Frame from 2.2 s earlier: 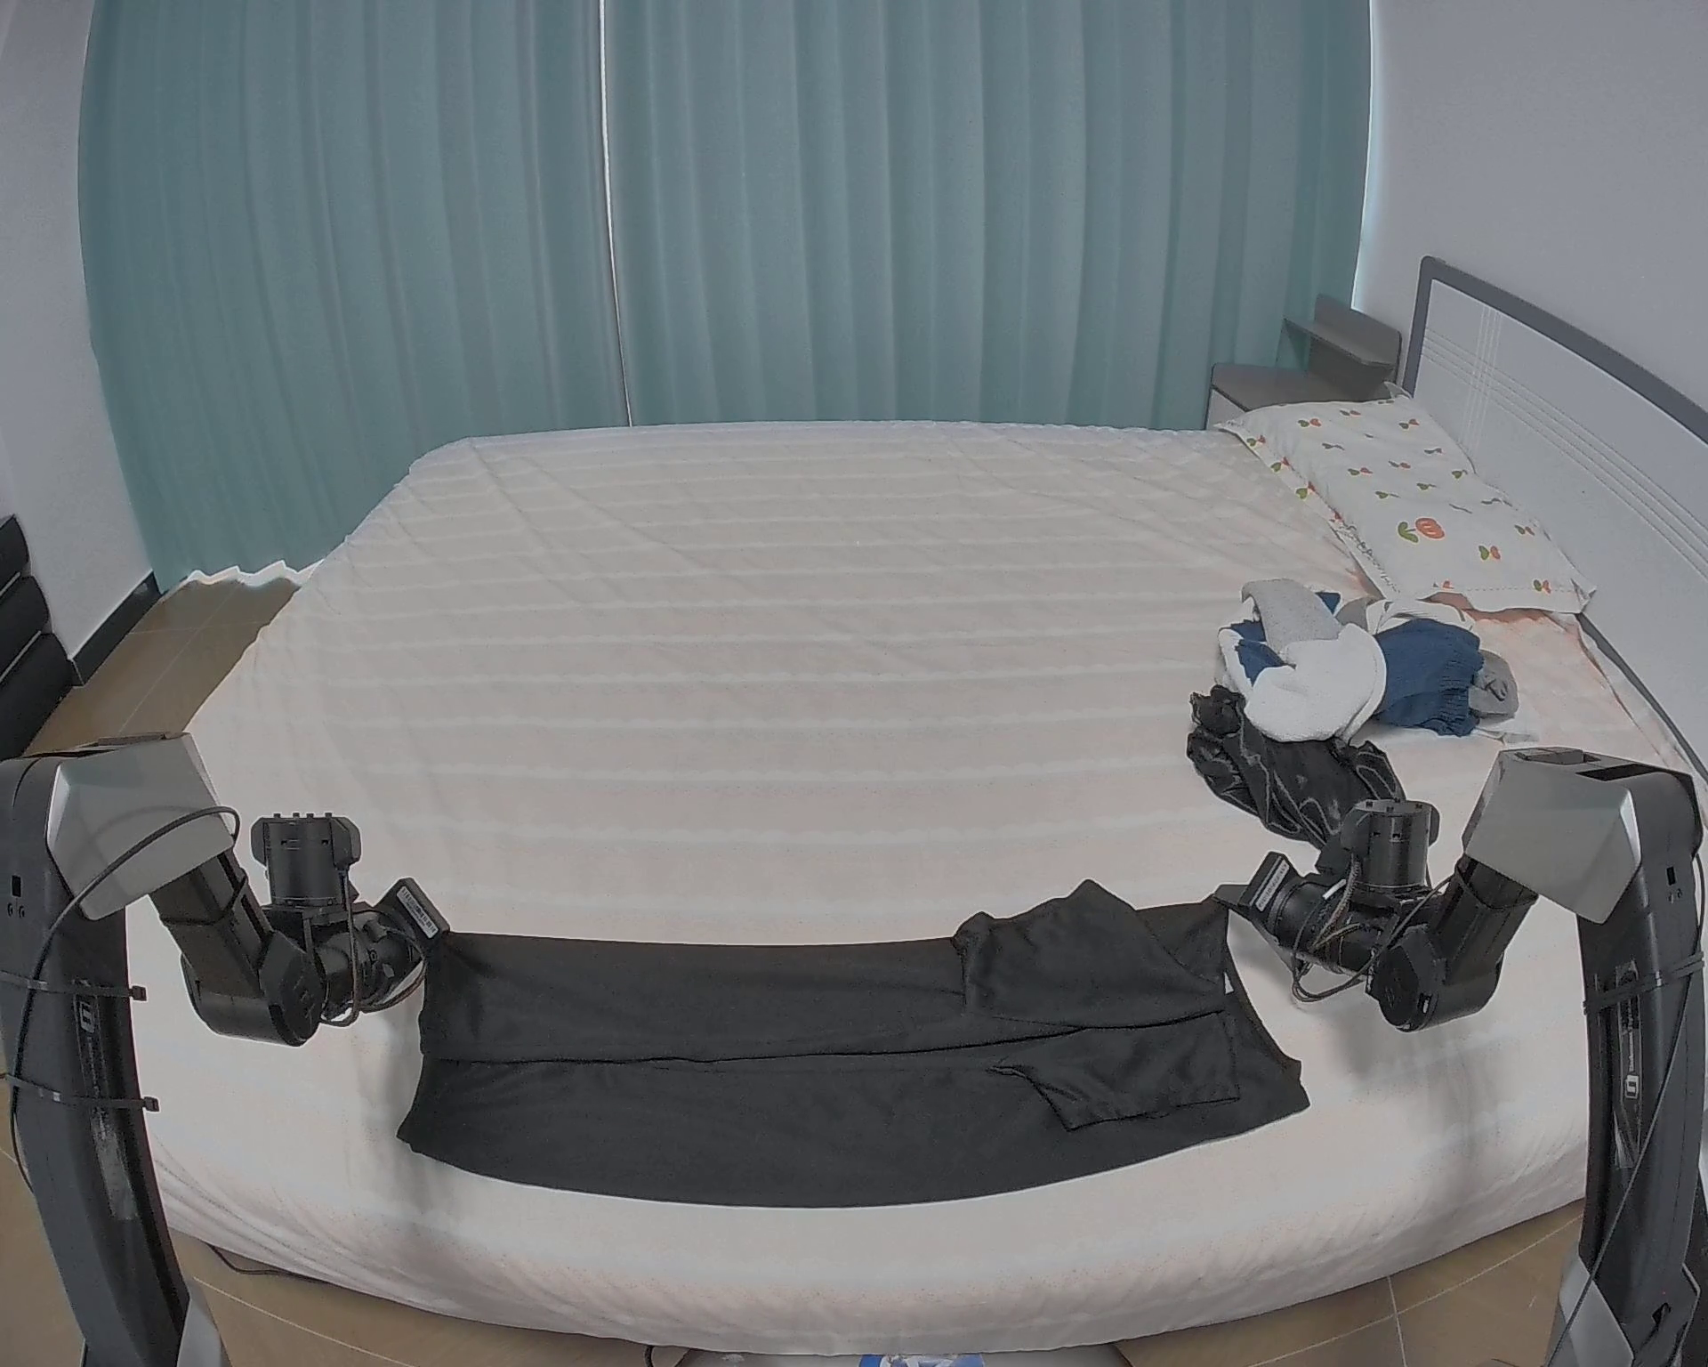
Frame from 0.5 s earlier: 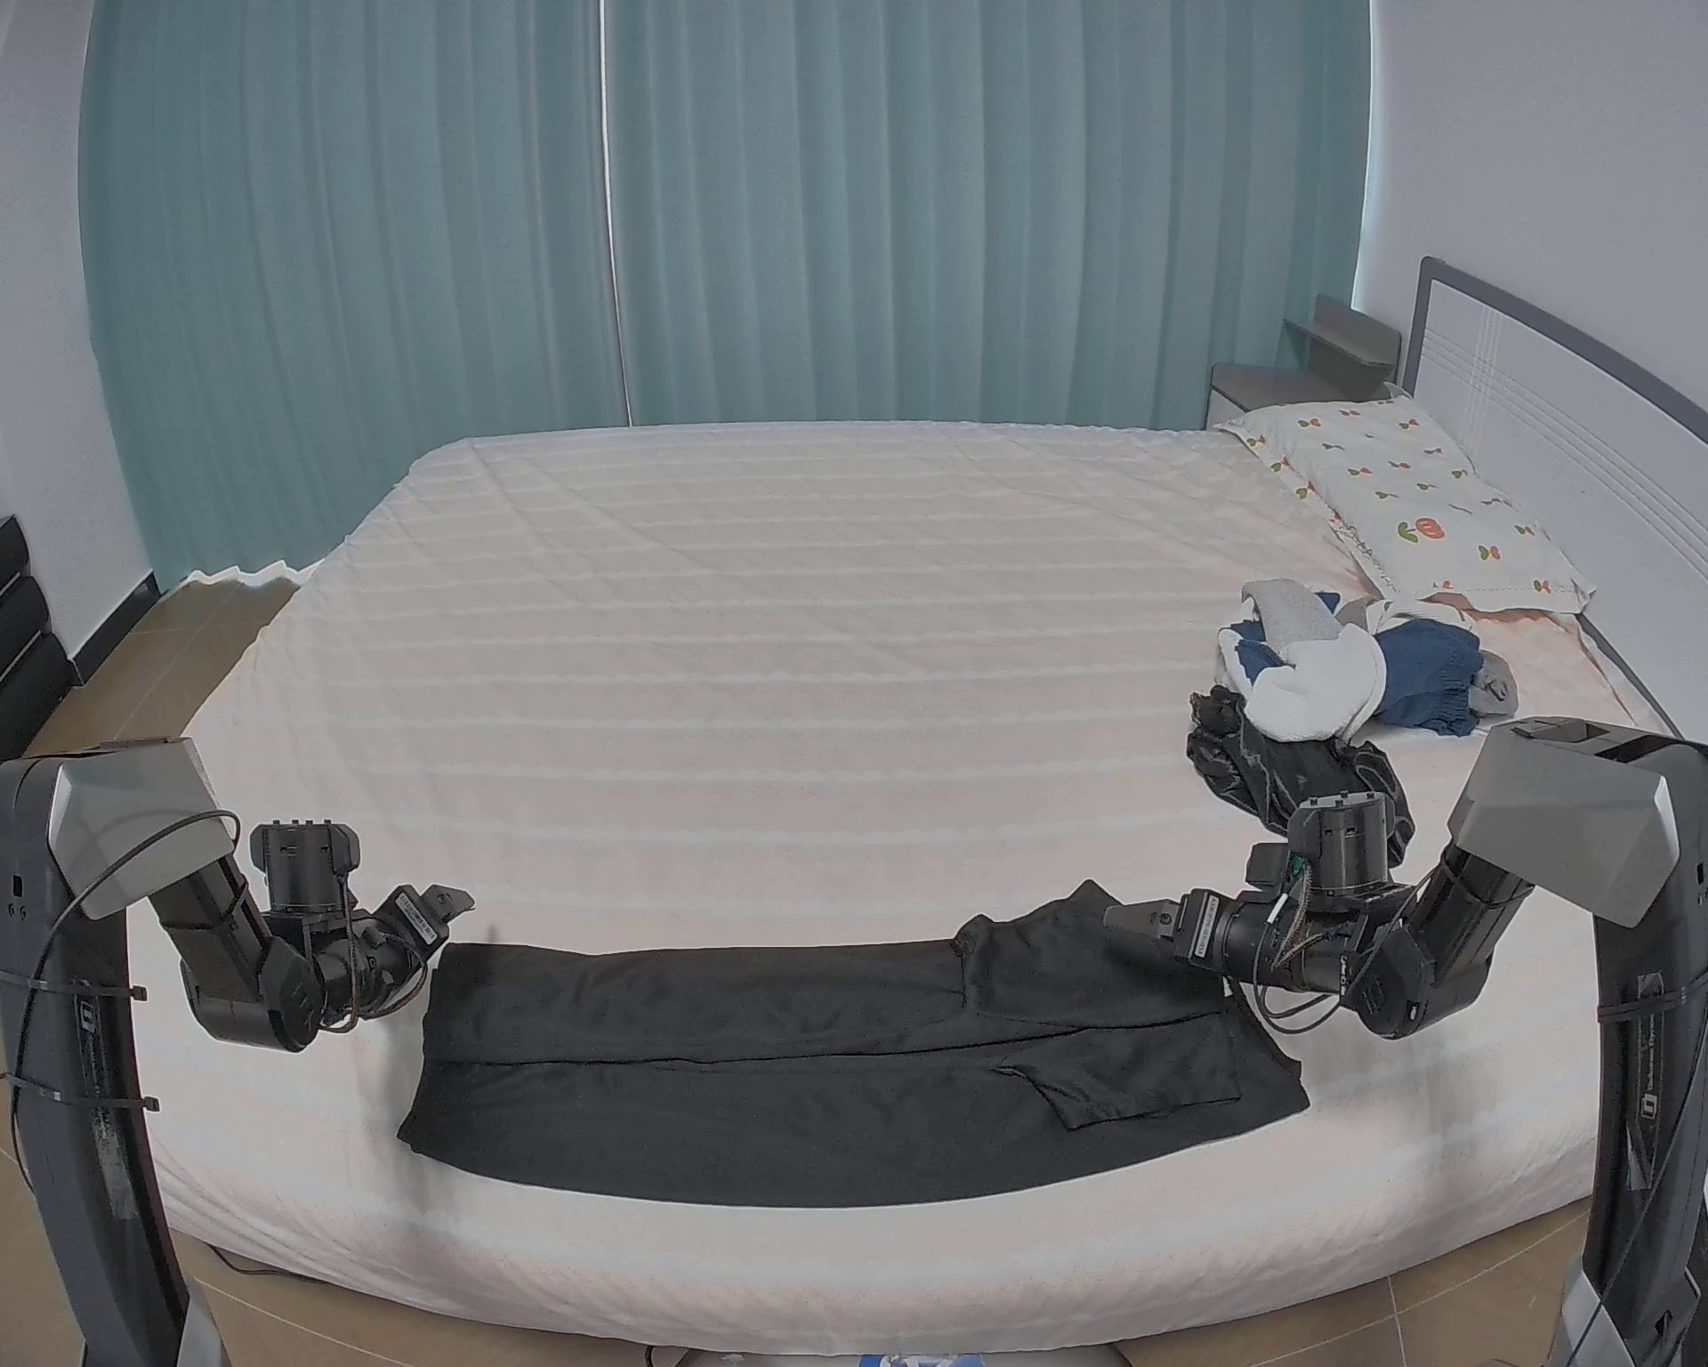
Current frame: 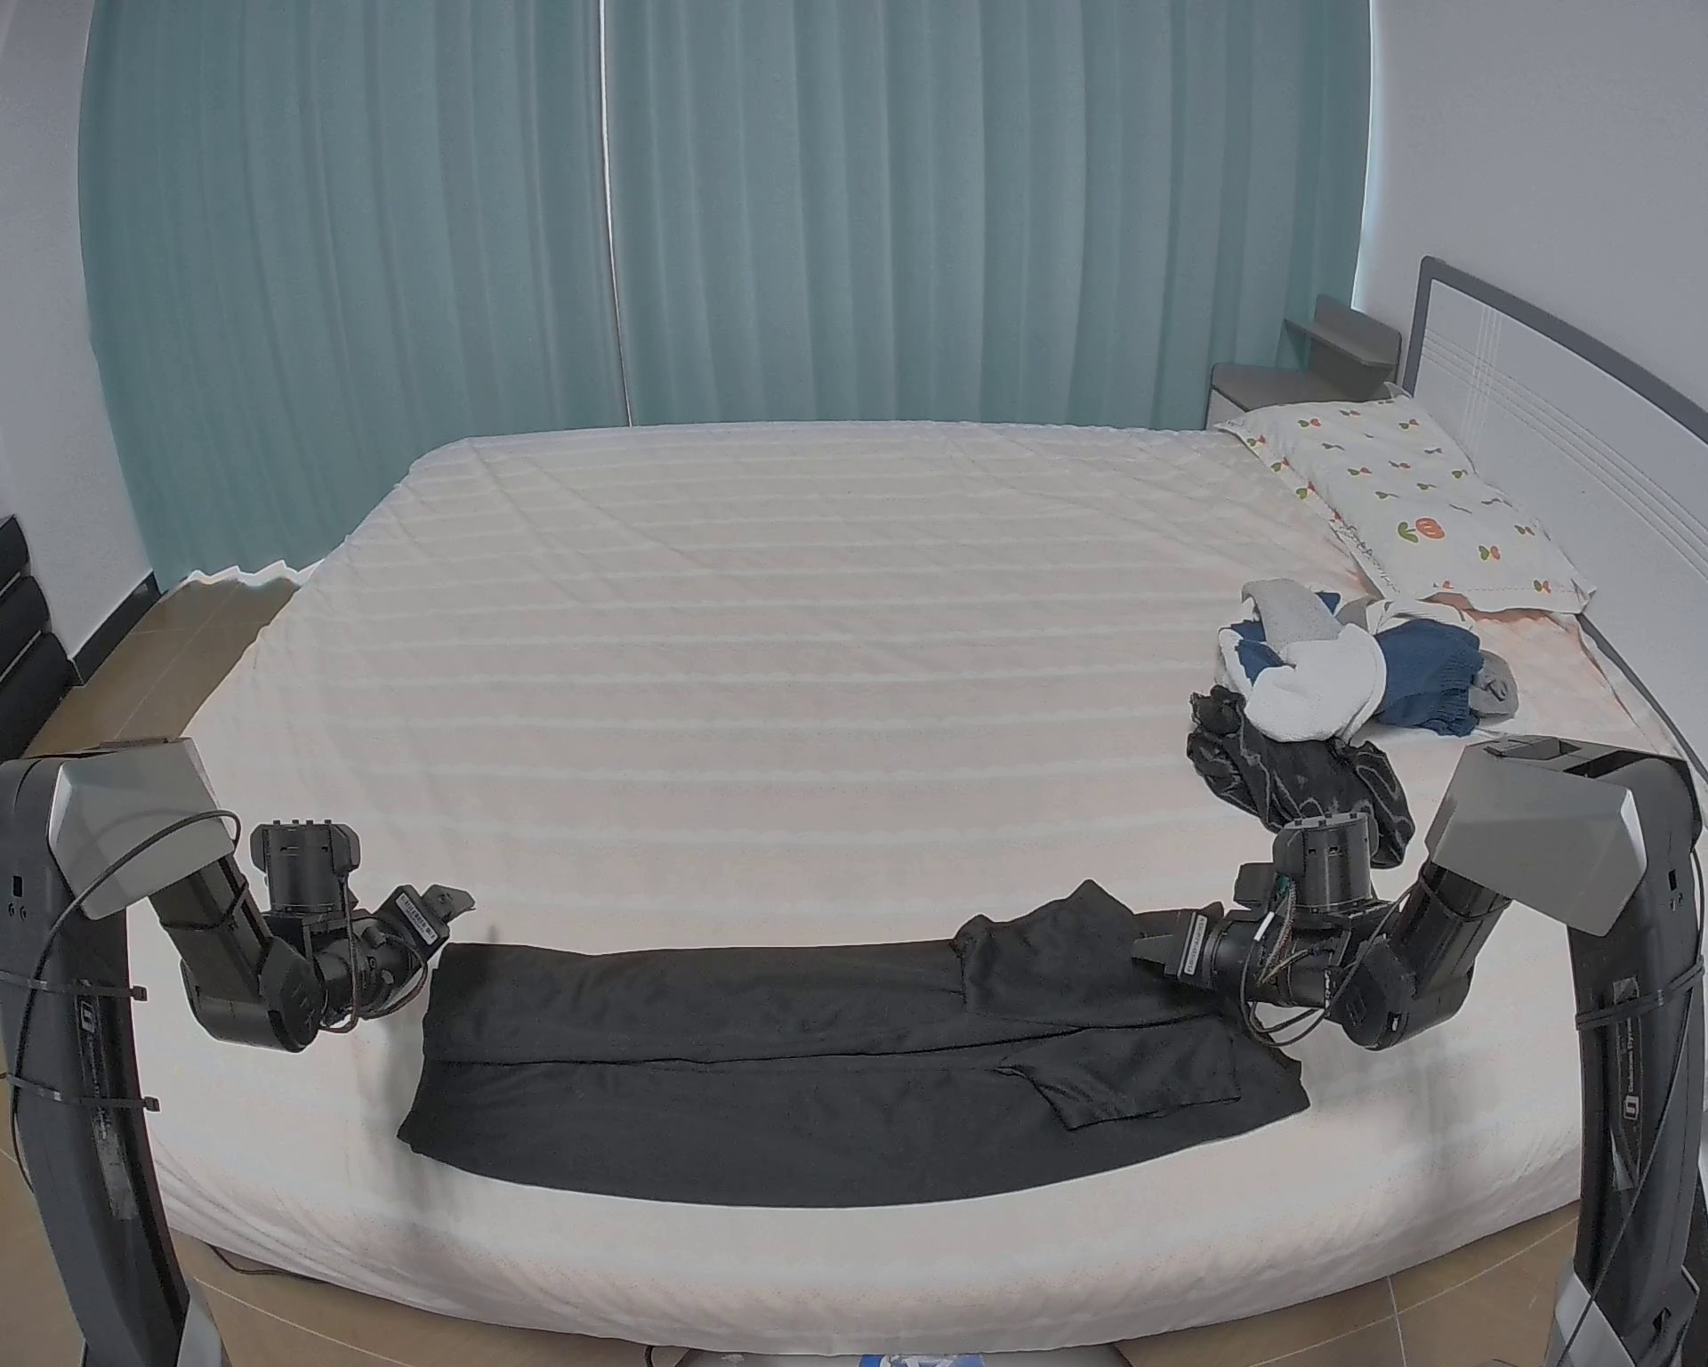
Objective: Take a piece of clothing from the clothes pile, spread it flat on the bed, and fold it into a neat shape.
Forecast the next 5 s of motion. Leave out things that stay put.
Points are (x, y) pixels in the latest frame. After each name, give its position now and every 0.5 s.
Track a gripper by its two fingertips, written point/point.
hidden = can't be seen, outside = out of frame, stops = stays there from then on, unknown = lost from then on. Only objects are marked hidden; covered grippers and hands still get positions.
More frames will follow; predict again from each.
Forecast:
black T-shirt: (849, 1057) (851, 1057) (854, 1057) (854, 1057) (854, 1057) (853, 1049) (848, 1016) (847, 1008) stops
robot's left gripper: (405, 969)/(469, 901) (405, 969)/(469, 901) (405, 968)/(469, 900) (404, 969)/(468, 901) (403, 971)/(467, 902) (399, 969)/(460, 895) (397, 1037)/(465, 966) (402, 1078)/(482, 1017) (420, 1084)/(424, 1081) (398, 1107)/(428, 1090) (354, 1066)/(437, 1007)
robot's right gripper: (1140, 936)/(1151, 940) (1168, 942)/(1172, 943) (1187, 965)/(1191, 966) (1193, 984)/(1198, 985) (1164, 952)/(1238, 984) (1198, 939)/(1257, 1001) (1213, 966)/(1262, 1031) (1208, 989)/(1258, 1053) stops

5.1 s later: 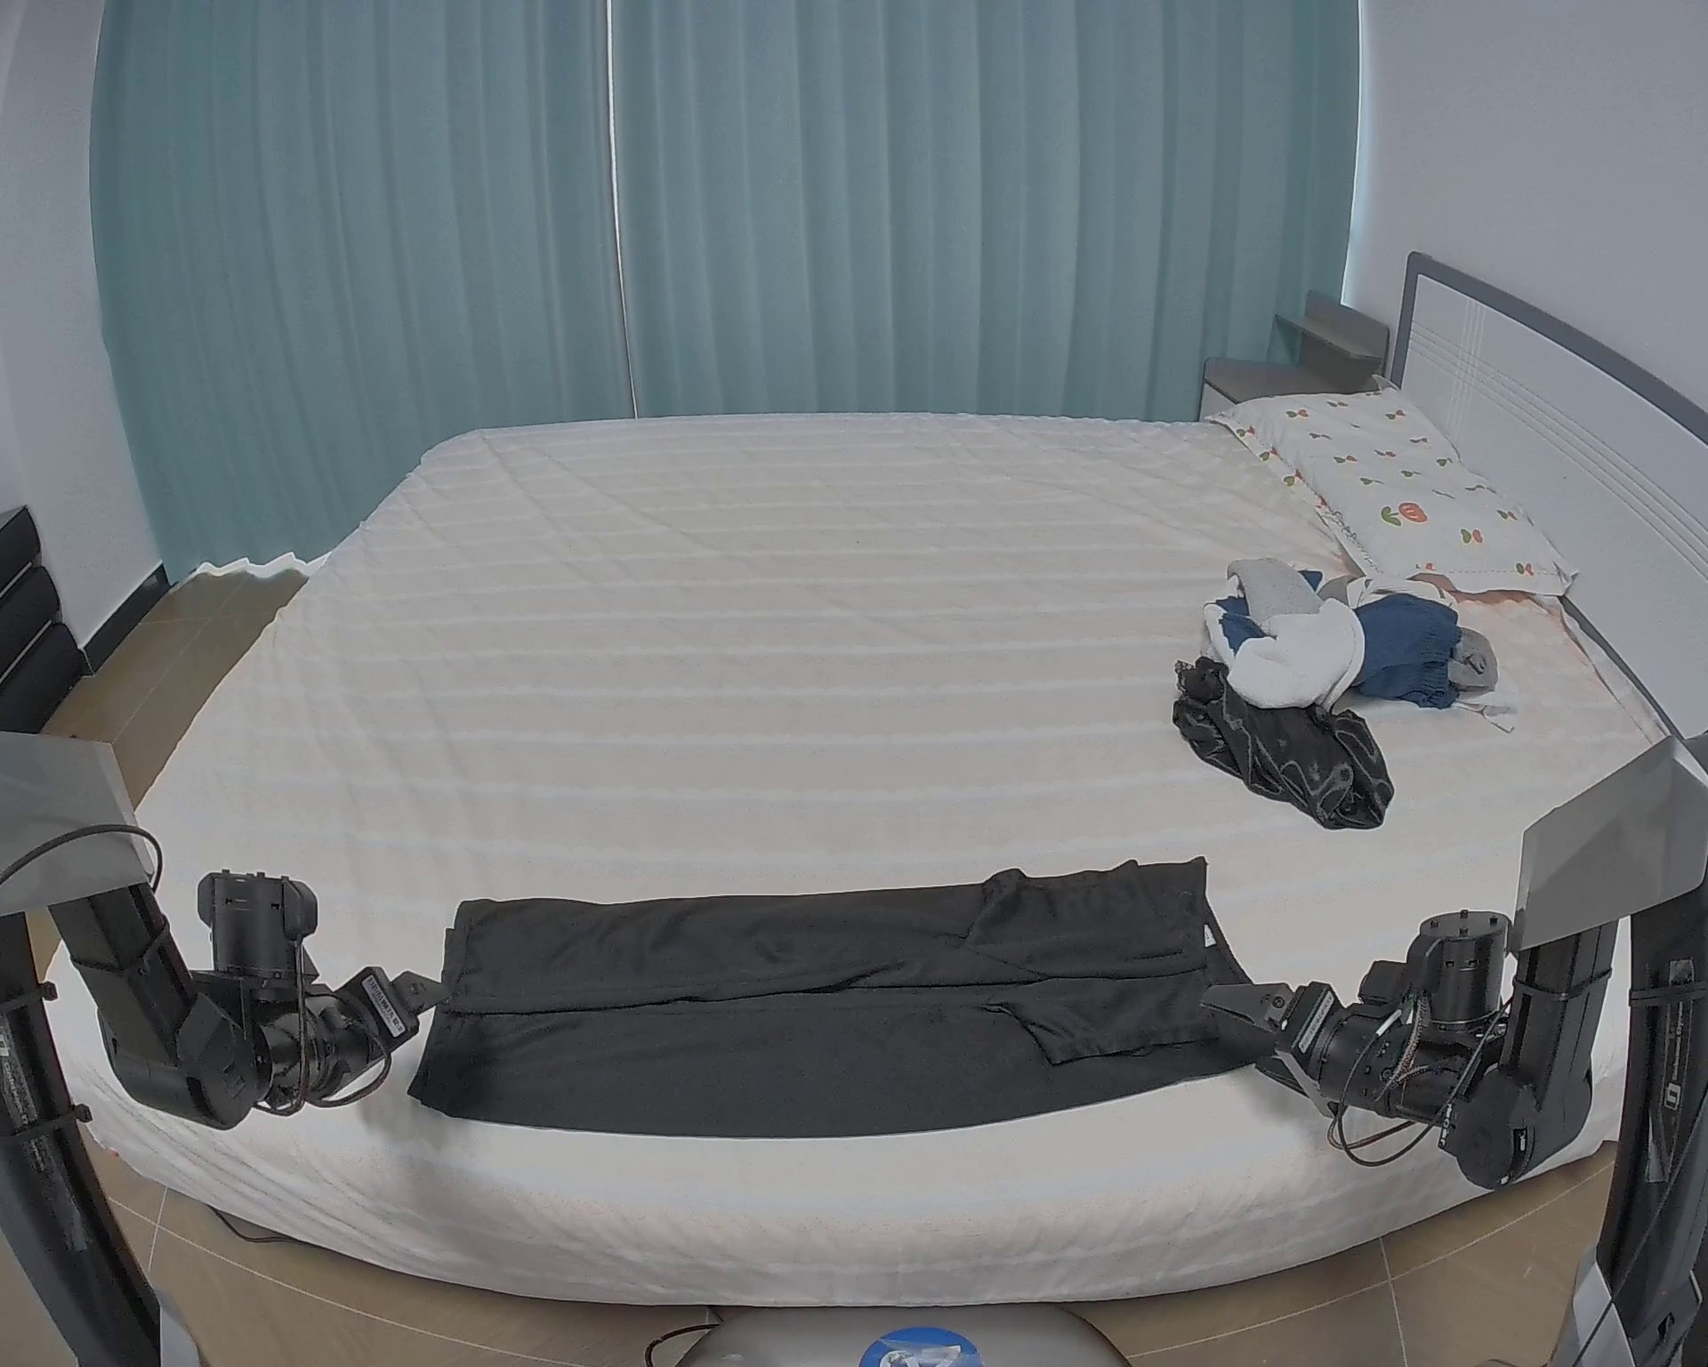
black T-shirt: (843, 1001) (843, 1001) (843, 1001) (843, 1001) (843, 1001) (843, 1001) (843, 1001) (840, 1001) (838, 994) (838, 972) (833, 959)
robot's left gripper: (363, 1054)/(445, 993) (426, 949)/(508, 907) (436, 990)/(515, 963) (440, 996)/(518, 970) (437, 995)/(516, 973) (447, 993)/(526, 984) (477, 999)/(500, 996) (467, 982)/(473, 980) (460, 969)/(466, 967) (472, 928)/(479, 924) (492, 896)/(500, 892)

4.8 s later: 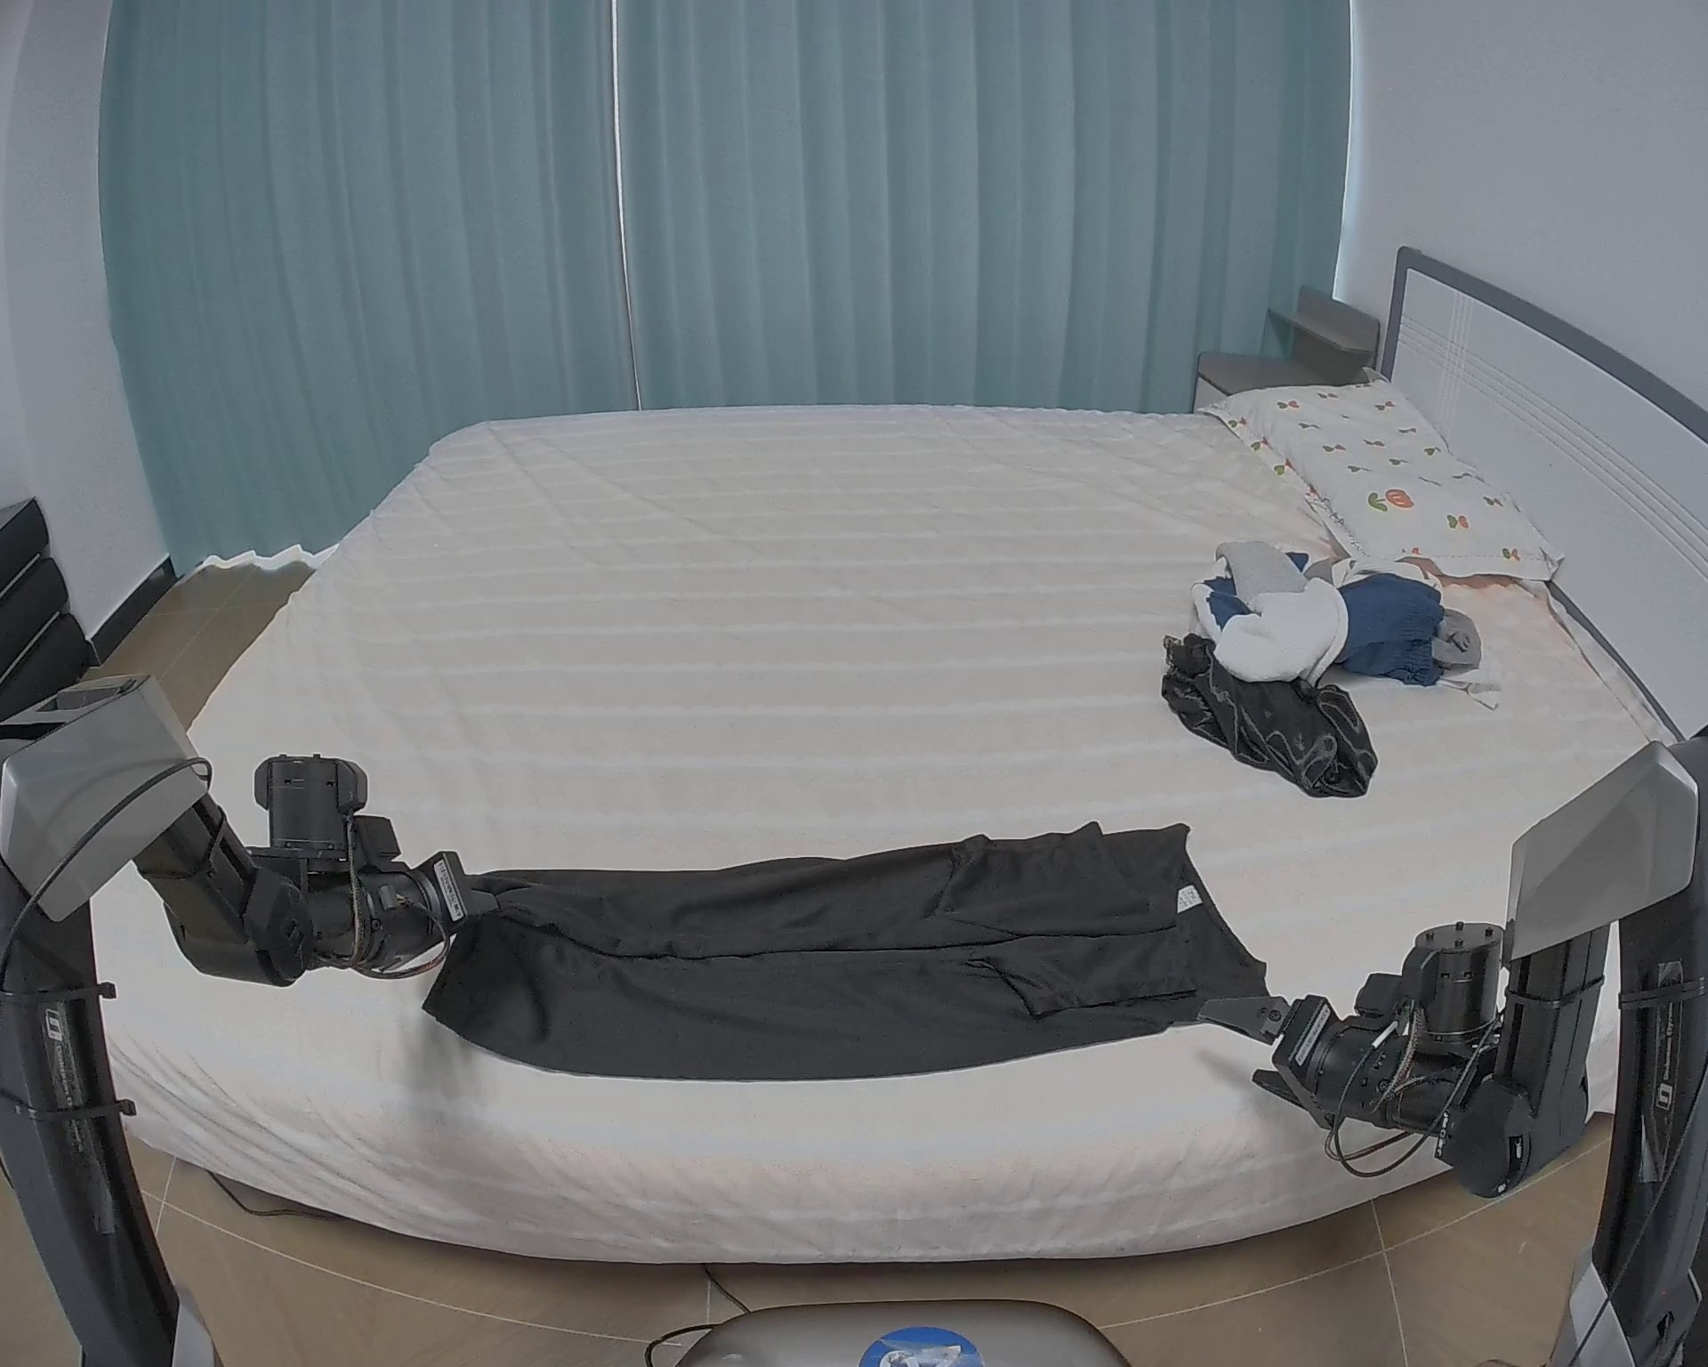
black T-shirt: (838, 959) (819, 958) (772, 955) (707, 950) (640, 948) (608, 958) (605, 961) (635, 963) (723, 969) (804, 985) (862, 1008)
robot's left gripper: (487, 907)/(494, 903) (508, 888)/(516, 884) (554, 888)/(563, 884) (648, 869)/(657, 866) (730, 870)/(740, 866) (719, 868)/(757, 847) (656, 851)/(748, 771) (505, 856)/(566, 756) (443, 907)/(489, 807) (432, 919)/(475, 819) (432, 940)/(475, 840)

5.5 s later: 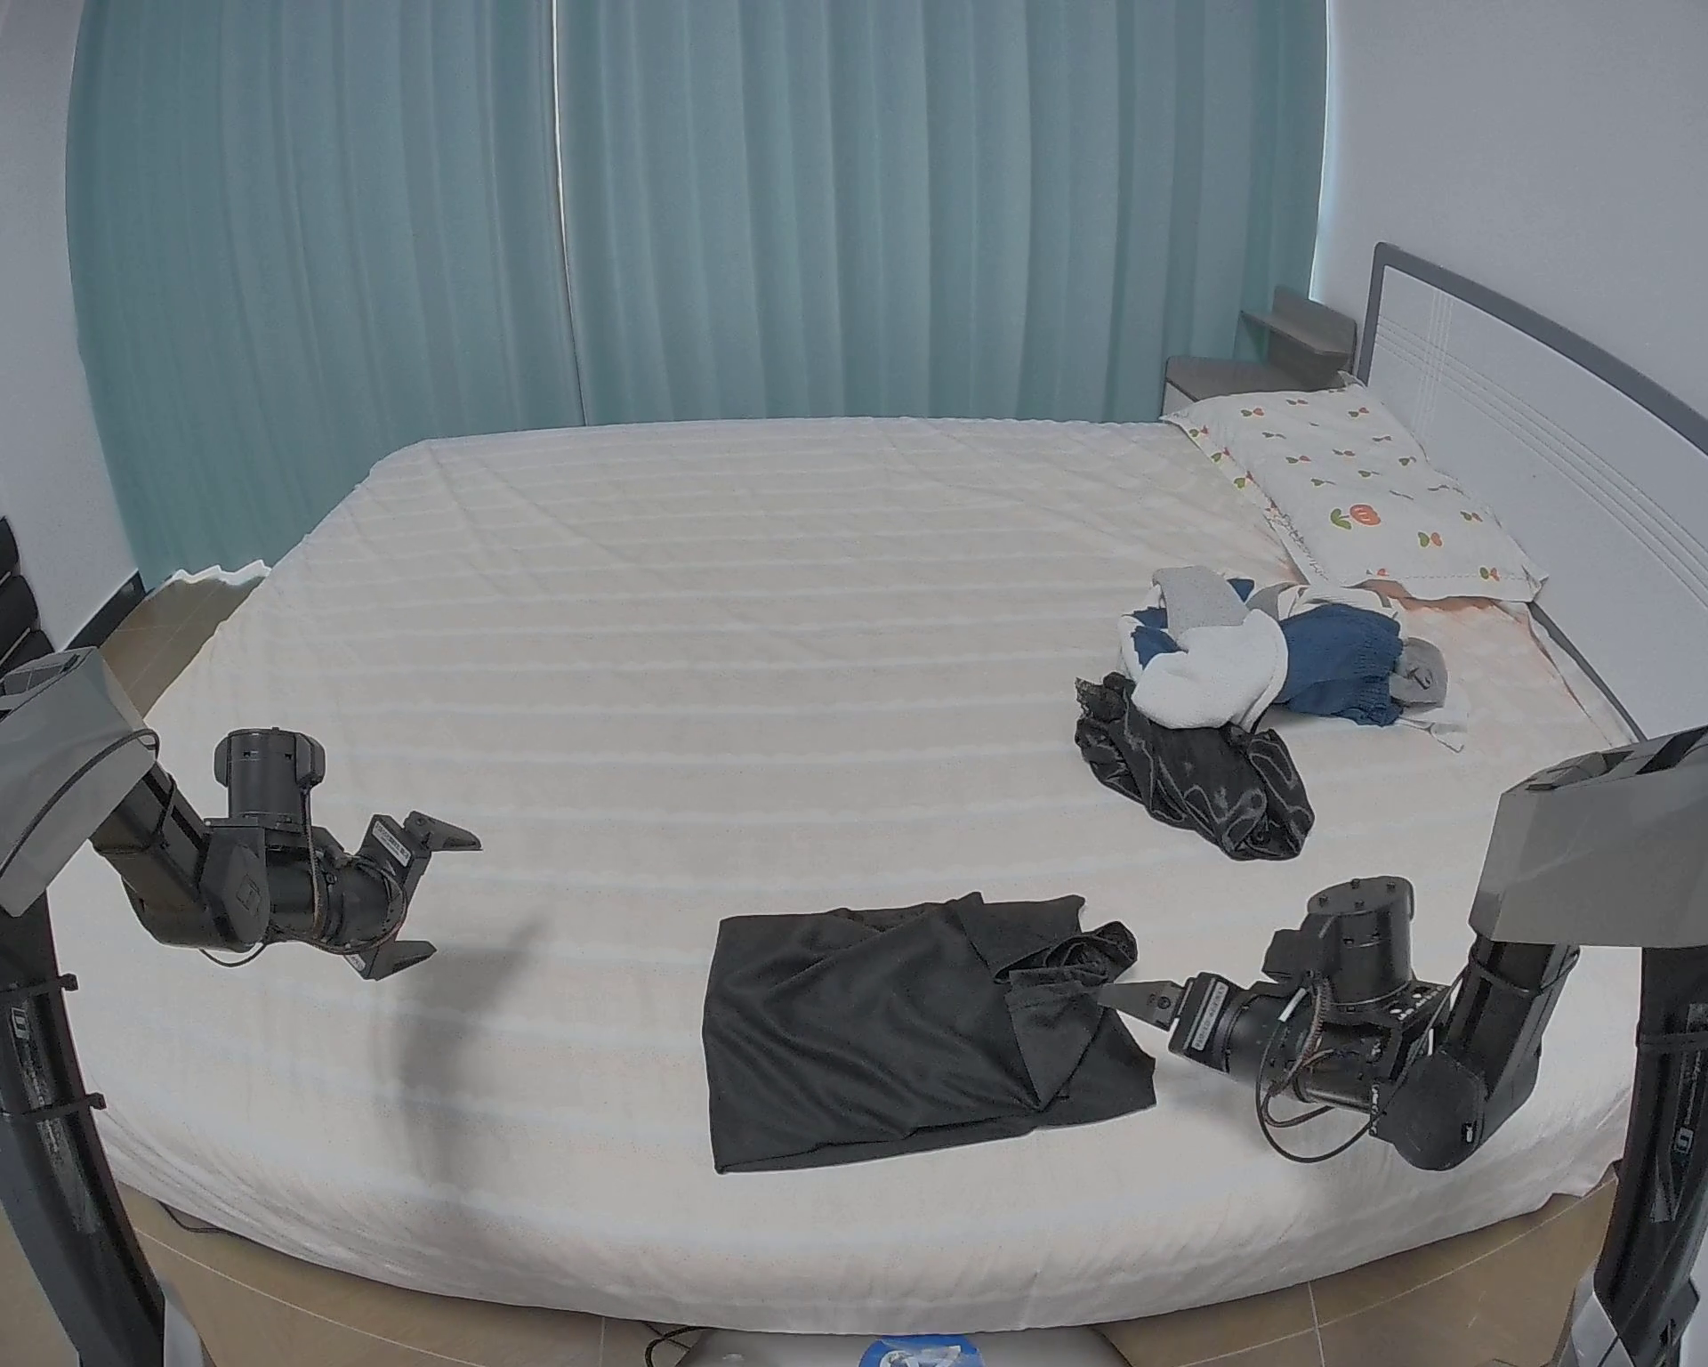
robot's right gripper: (1110, 984)/(1193, 1026) (999, 998)/(1120, 986) (1043, 1019)/(1164, 996) (1152, 1079)/(1270, 1061) (1150, 990)/(1260, 1001) (1009, 948)/(1106, 1001) (967, 928)/(1062, 982) (1018, 839)/(1094, 900) (1056, 846)/(1133, 899) (1006, 836)/(1089, 875) (1046, 889)/(1061, 894)

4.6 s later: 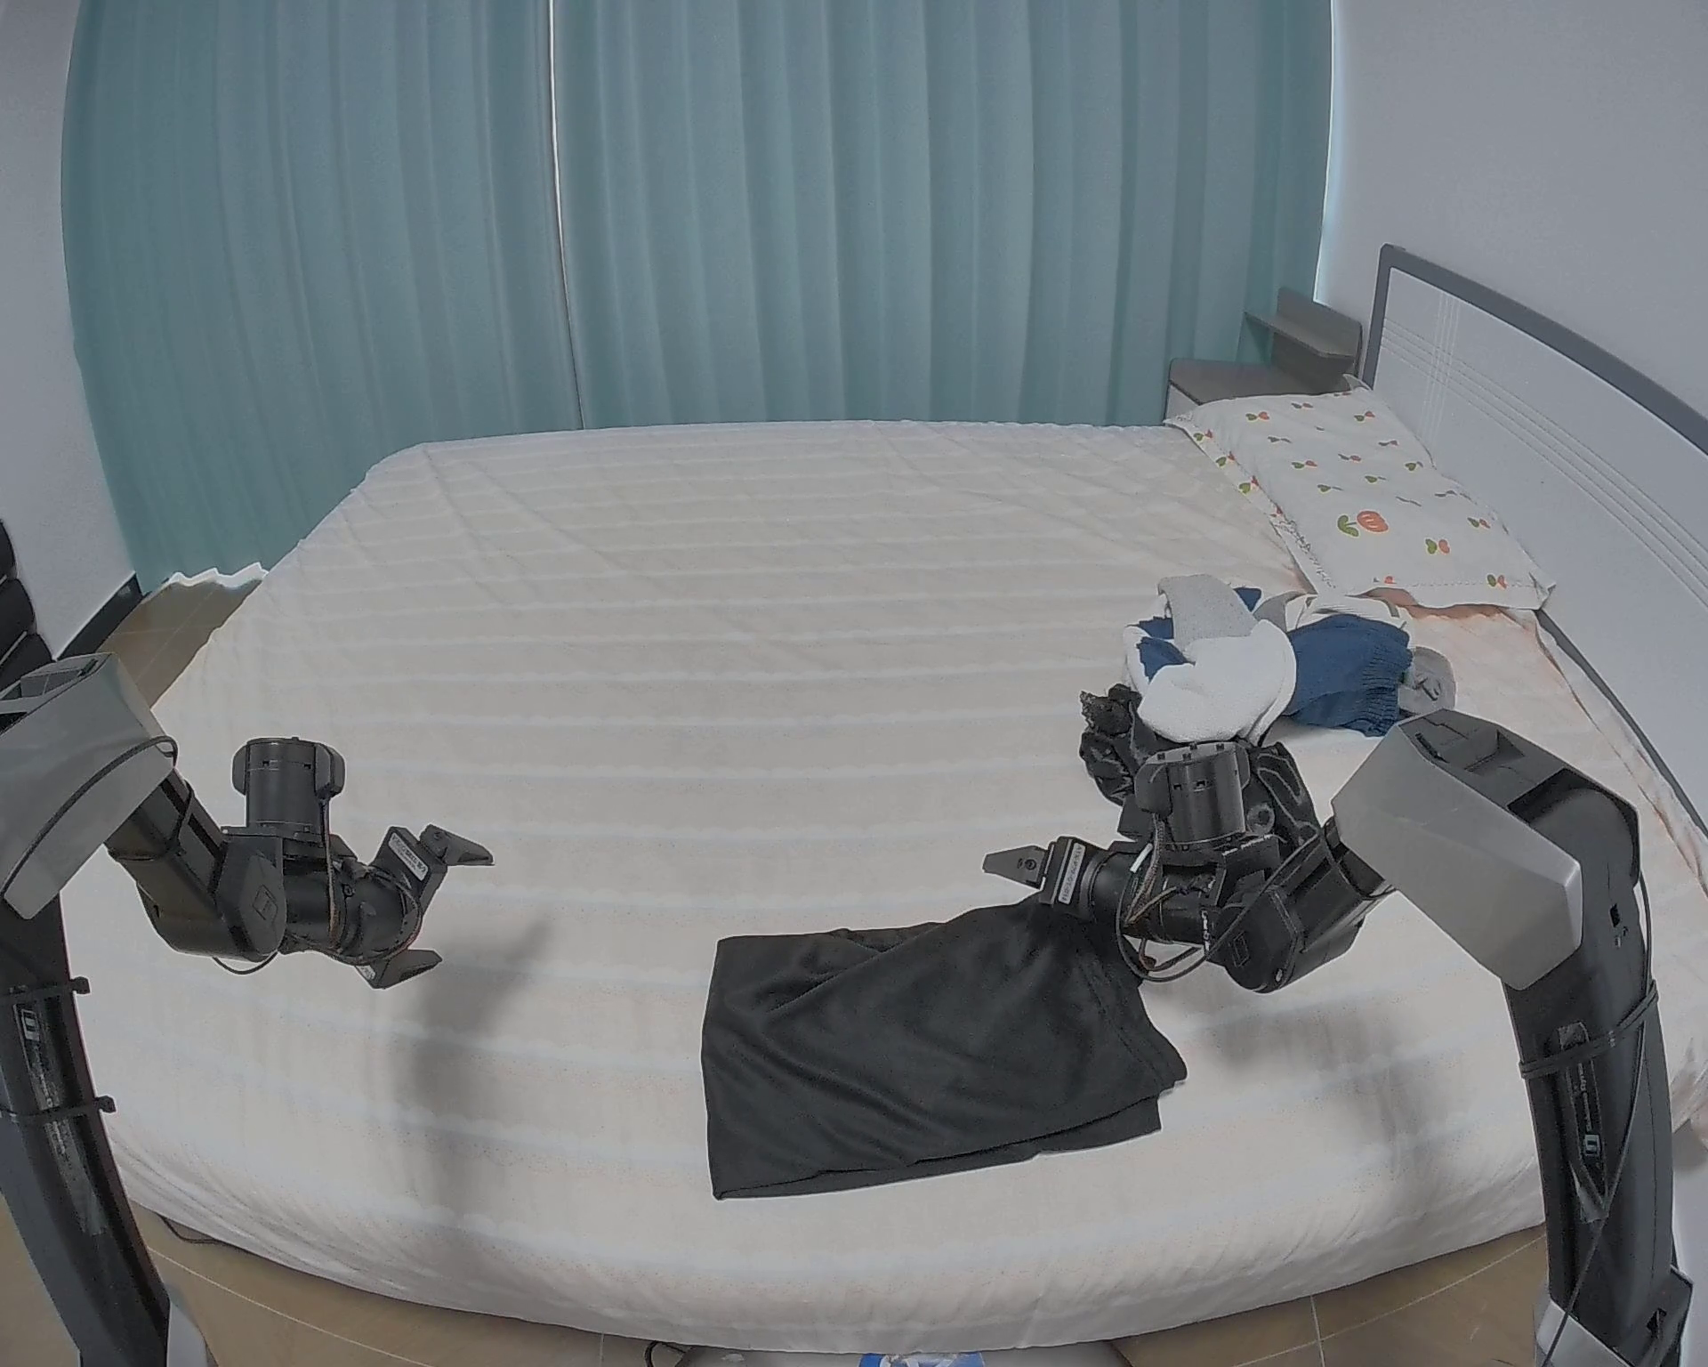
robot's right gripper: (1000, 848)/(1085, 882) (1059, 891)/(1064, 893) (1099, 895)/(1103, 897) (1078, 874)/(1149, 905) (1100, 982)/(1182, 1011) (1141, 1054)/(1155, 1058) (1180, 1077)/(1185, 1078) (1193, 1098)/(1198, 1099) (1146, 976)/(1227, 1001) (1085, 873)/(1159, 919) (1103, 887)/(1110, 891)

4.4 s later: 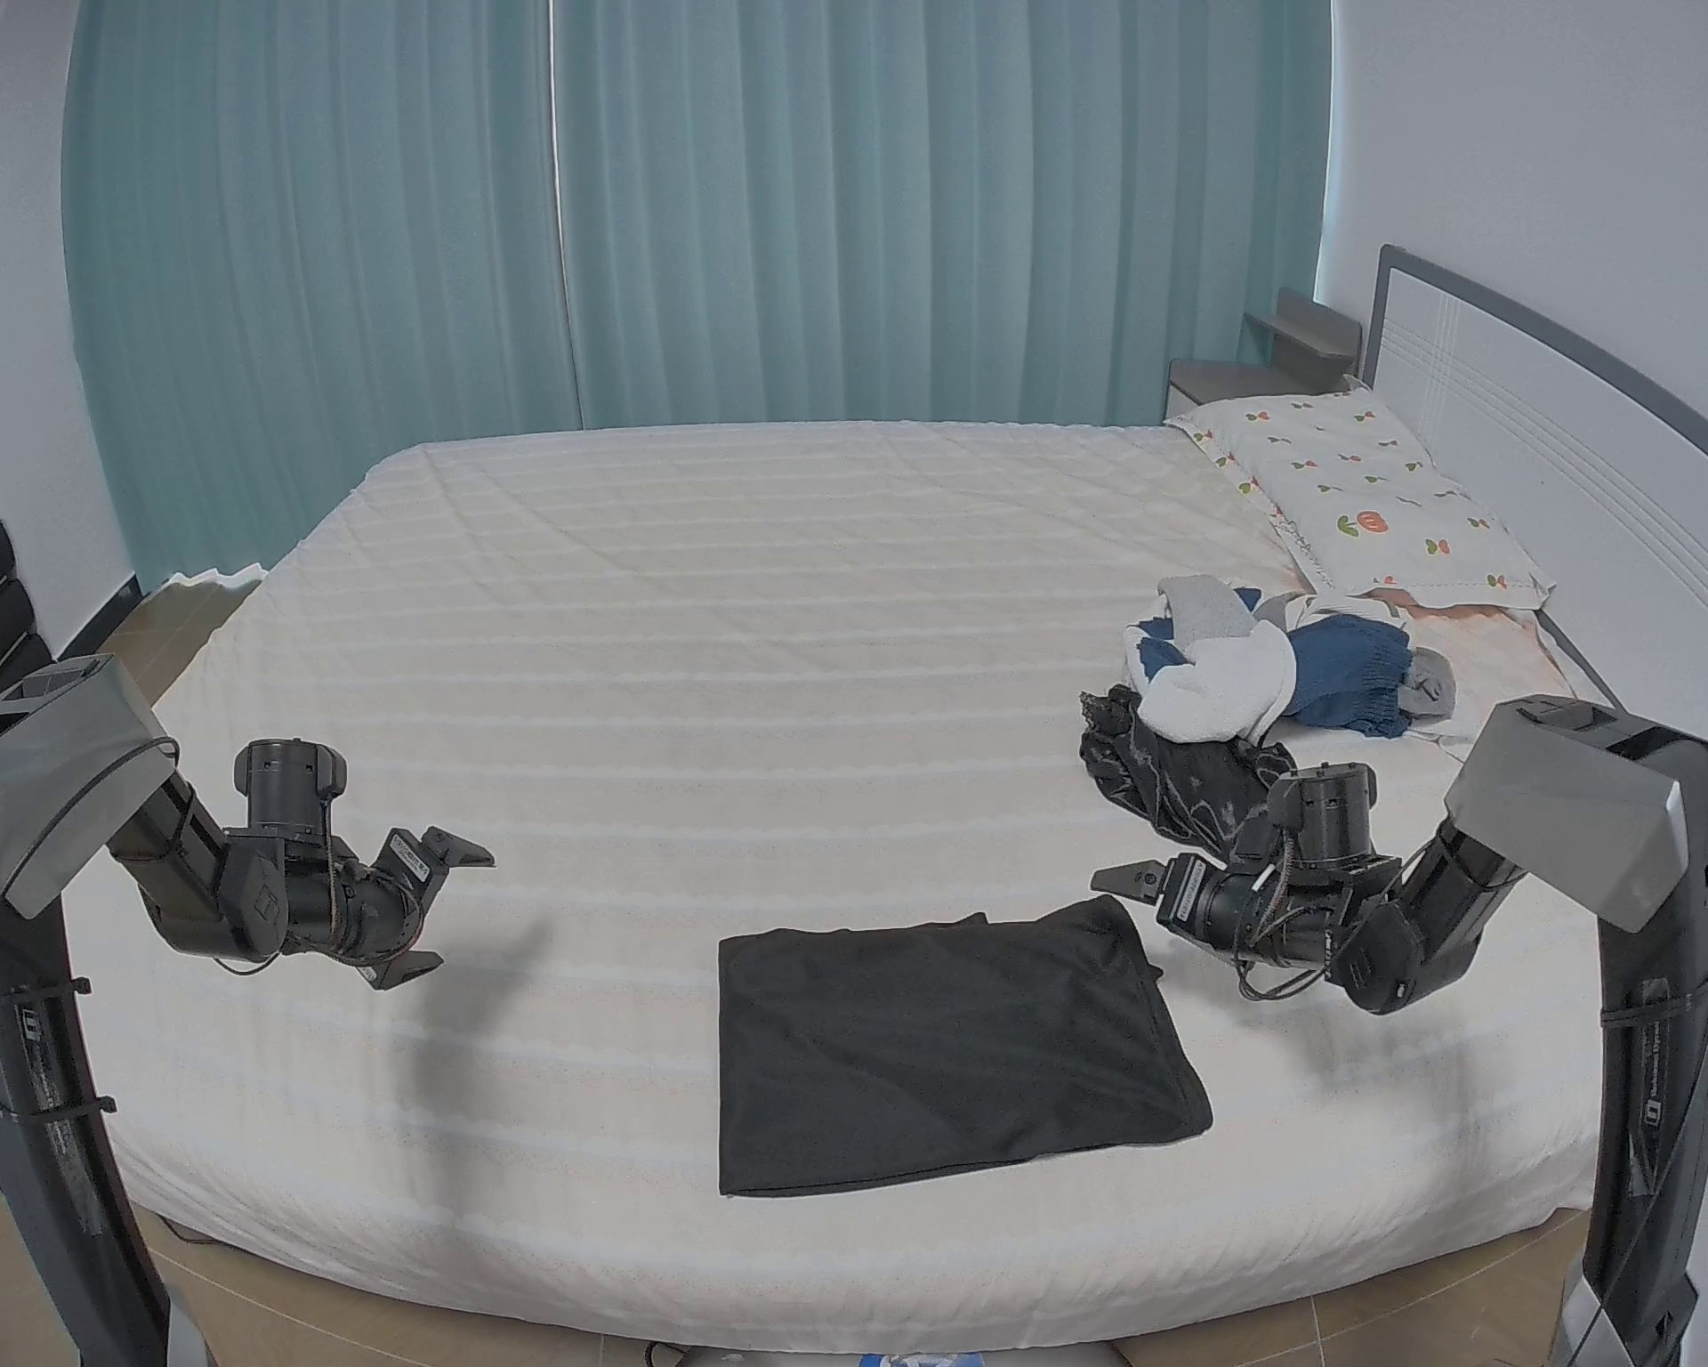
black T-shirt: (950, 1047) (951, 1046) (952, 1045) (953, 1044) (953, 1044) (952, 1031) (953, 1007) (912, 1001) (818, 1001) (771, 1006) (766, 1015)
robot's left gripper: (440, 954)/(490, 859) (440, 956)/(490, 862) (441, 957)/(492, 863) (442, 957)/(492, 863) (442, 958)/(495, 865) (442, 969)/(502, 884) (471, 972)/(533, 886) (488, 969)/(551, 883) (525, 973)/(595, 893) (531, 981)/(618, 941) (549, 1016)/(641, 987)
robot's right gripper: (1099, 869)/(1173, 914) (1091, 881)/(1117, 899) (1124, 882)/(1127, 884) (1130, 884)/(1135, 888) (1131, 872)/(1193, 932) (1198, 859)/(1240, 934) (1202, 891)/(1244, 965) (1201, 892)/(1243, 966) (1202, 890)/(1243, 965) (1201, 903)/(1243, 973) (1200, 907)/(1243, 977)

